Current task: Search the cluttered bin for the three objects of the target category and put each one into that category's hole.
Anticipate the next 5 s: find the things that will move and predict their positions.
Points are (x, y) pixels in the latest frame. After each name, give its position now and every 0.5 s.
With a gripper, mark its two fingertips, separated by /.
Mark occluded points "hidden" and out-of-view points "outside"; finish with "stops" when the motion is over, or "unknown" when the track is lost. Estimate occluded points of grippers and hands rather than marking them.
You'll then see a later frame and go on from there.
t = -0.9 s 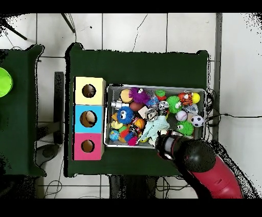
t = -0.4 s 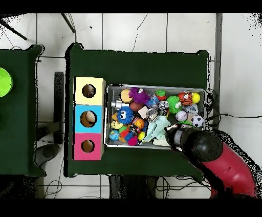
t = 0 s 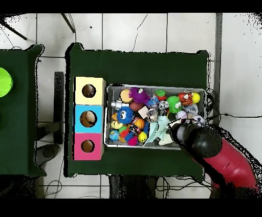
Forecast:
cream cloth: (169, 133) (170, 133) (170, 133) (175, 127) (176, 118) (176, 115) (171, 114) (161, 117) (185, 118) (205, 120) (199, 118)
gripper: (185, 129)/(185, 129) (184, 125)/(184, 125) (184, 125)/(184, 125) (187, 123)/(187, 123) (190, 121)/(190, 121) (190, 121)/(190, 121) (188, 120)/(188, 120) (172, 118)/(172, 118) (208, 120)/(208, 120) (229, 127)/(229, 127) (214, 120)/(214, 120)

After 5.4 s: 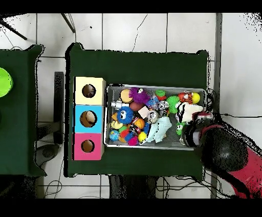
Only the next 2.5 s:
cream cloth: (190, 113) (170, 121) (191, 137) (197, 154) (203, 160) (206, 169)
gripper: (199, 118)/(199, 118) (184, 123)/(184, 123) (206, 141)/(206, 141) (215, 160)/(215, 160) (223, 170)/(223, 170) (242, 190)/(242, 190)

